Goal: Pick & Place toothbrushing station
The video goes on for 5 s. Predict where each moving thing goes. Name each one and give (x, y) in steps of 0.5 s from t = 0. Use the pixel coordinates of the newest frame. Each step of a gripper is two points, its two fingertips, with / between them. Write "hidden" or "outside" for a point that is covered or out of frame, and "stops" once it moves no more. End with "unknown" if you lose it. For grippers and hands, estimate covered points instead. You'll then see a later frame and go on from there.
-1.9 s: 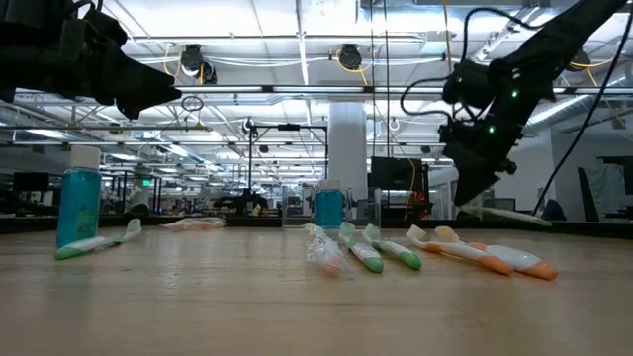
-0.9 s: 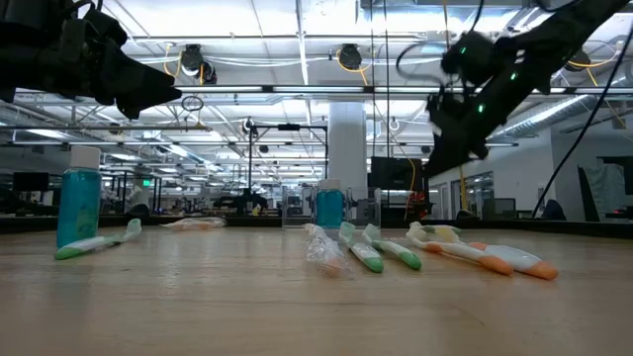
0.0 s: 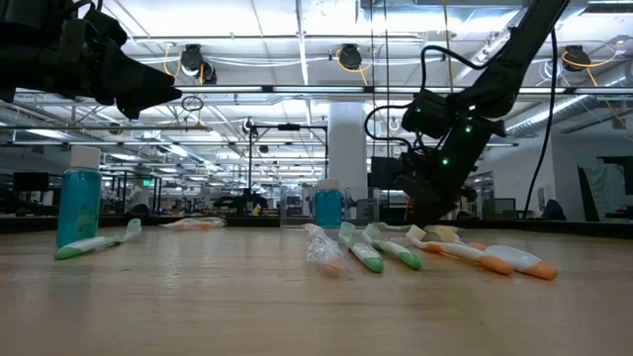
green and white toothbrush: (416, 228) (439, 209) (393, 139) (360, 133) (348, 151) (350, 187) (351, 196) stops
robot's left gripper: (183, 95)/(175, 82) (183, 95)/(175, 82) (183, 95)/(175, 82) (183, 95)/(175, 82) (183, 95)/(175, 82) (183, 95)/(175, 82) (183, 95)/(175, 82) (183, 95)/(175, 82) (183, 95)/(175, 82) (184, 88)/(176, 73) (188, 100)/(191, 83)
robot's right gripper: (450, 257)/(451, 257) (444, 224)/(445, 224) (389, 136)/(389, 136) (357, 124)/(357, 125) (344, 151)/(345, 152) (344, 158)/(347, 160) (340, 129)/(344, 134) (382, 78)/(381, 86) (436, 60)/(430, 69) (450, 69)/(444, 79) (458, 67)/(450, 79)

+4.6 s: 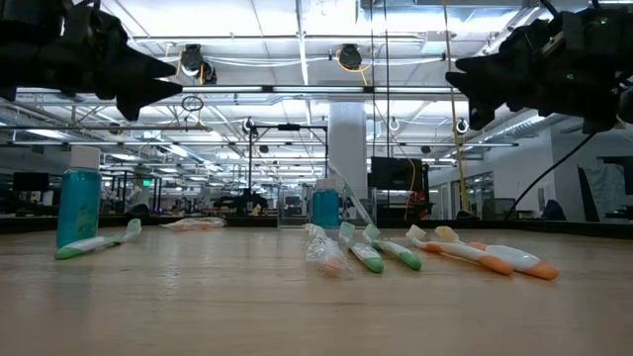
plastic-wrapped orange toothbrush: (194, 223) (194, 223) (194, 223) (190, 223) (186, 223) (184, 224) (184, 224) (184, 224) (208, 180) (286, 95) (297, 123)
robot's left gripper: (184, 90)/(177, 73) (193, 112)/(198, 95) (202, 173)/(218, 171) (213, 207)/(230, 208) (209, 218)/(226, 220) (207, 210)/(224, 213) (202, 228)/(217, 231) (210, 233)/(211, 233) (247, 170)/(249, 170) (308, 68)/(309, 67) (311, 96)/(311, 95)
robot's right gripper: (455, 64)/(447, 75) (458, 68)/(450, 80) (454, 72)/(446, 83) (454, 75)/(446, 86) (454, 76)/(447, 87) (454, 78)/(447, 89) stops

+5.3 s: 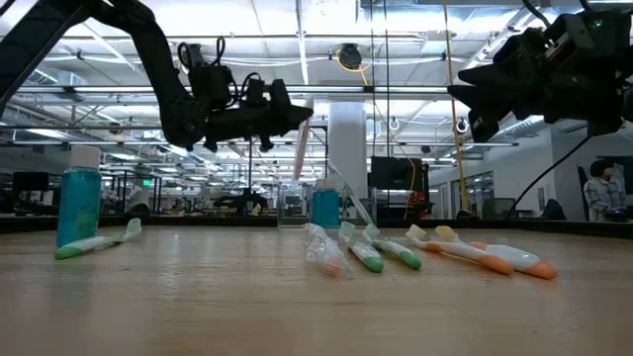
plastic-wrapped orange toothbrush: (304, 139) (295, 157) (288, 170) (288, 182) (288, 184) (288, 185) (287, 186) (292, 187) (299, 190) stops
robot's left gripper: (314, 112)/(314, 111) (298, 131)/(299, 130) (299, 142)/(300, 141) (298, 155)/(300, 153) (296, 157)/(298, 156) (292, 159)/(295, 156) (290, 151)/(298, 142) (297, 156)/(305, 146) (295, 165)/(304, 156) (327, 142)/(333, 128) (349, 158)/(360, 148)

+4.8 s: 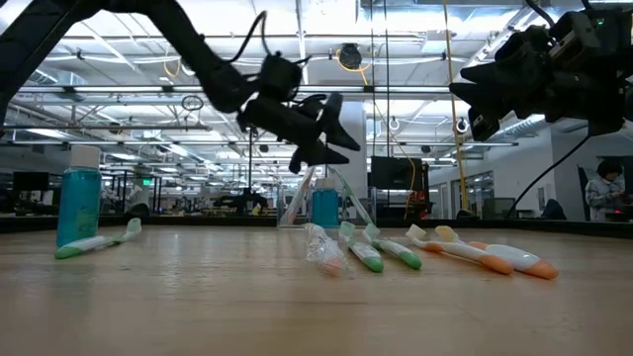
plastic-wrapped orange toothbrush: (301, 191) (301, 191) (294, 189) (289, 189) stops
robot's left gripper: (350, 159)/(360, 148) (333, 170)/(346, 163) (304, 166)/(319, 166) (298, 170)/(312, 171) (291, 157)/(305, 159) (310, 67)/(319, 59) (171, 67)/(166, 48) (110, 108)/(122, 100) (80, 132)/(92, 134) (80, 132)/(93, 133) (56, 150)/(69, 154)

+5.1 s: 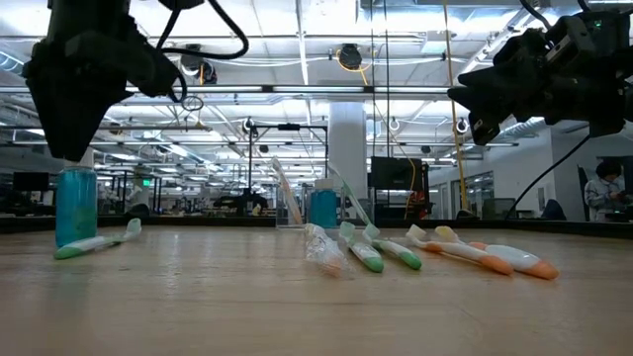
blue mouthwash bottle: (76, 199) (84, 198) (91, 197) (99, 196) (180, 153) (260, 109) (308, 121) (322, 145) (326, 159) (324, 167) (321, 180)
robot's left gripper: (52, 155)/(65, 159) (68, 160)/(83, 161) (73, 160)/(83, 161) (94, 157)/(100, 158) (208, 80)/(213, 76) (272, 63)/(276, 59) (303, 106)/(306, 105) (318, 125)/(322, 125) (321, 140)/(324, 140) (316, 144)/(319, 144) (316, 146)/(319, 145)

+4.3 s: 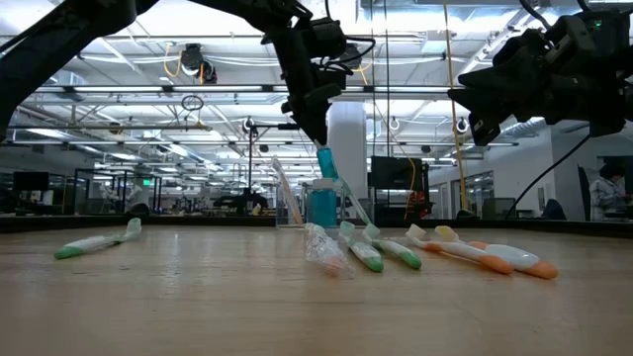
blue mouthwash bottle: (325, 161) (322, 175) (319, 188) (315, 202) stops
robot's left gripper: (318, 142)/(321, 143) (316, 144)/(319, 143) (313, 167)/(316, 168) (310, 181)/(314, 181) (304, 175)/(312, 177) (305, 79)/(310, 66) (270, 51)/(265, 30) (192, 118)/(187, 91) (193, 76)/(176, 46) (150, 34)/(126, 5) (154, 44)/(138, 18)
robot's right gripper: (458, 82)/(450, 94) (458, 82)/(450, 94) (458, 83)/(450, 95) (458, 84)/(450, 96) (458, 84)/(450, 97) (458, 89)/(450, 101) (474, 87)/(464, 101) (472, 88)/(462, 101) (452, 77)/(442, 95) (453, 168)/(463, 185) (440, 232)/(456, 241)

